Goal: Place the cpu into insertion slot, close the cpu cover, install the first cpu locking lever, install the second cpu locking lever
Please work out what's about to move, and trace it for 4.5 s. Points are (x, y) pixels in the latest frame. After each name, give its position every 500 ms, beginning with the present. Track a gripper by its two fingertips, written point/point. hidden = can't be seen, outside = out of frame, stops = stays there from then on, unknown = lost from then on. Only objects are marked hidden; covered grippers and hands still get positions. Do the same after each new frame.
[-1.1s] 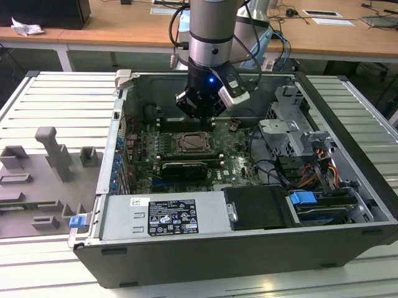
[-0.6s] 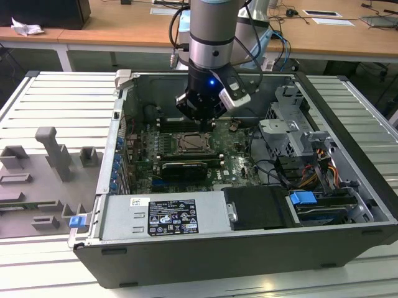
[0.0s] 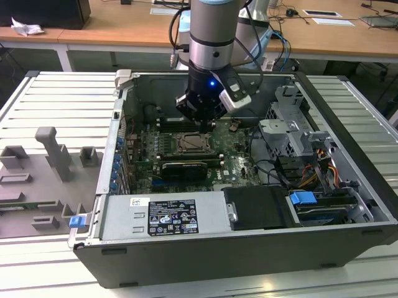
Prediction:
metal cpu locking lever: (193, 144) (193, 144) (193, 144) (193, 145) (193, 146) (193, 148) (192, 150) (192, 151) stops
gripper: (203, 134)/(203, 134) (203, 141)/(203, 141) (197, 146)/(197, 146) (189, 148)/(188, 148) (184, 152)/(184, 152) (182, 152)/(181, 152) (181, 153)/(181, 153) (179, 154)/(179, 154) stops

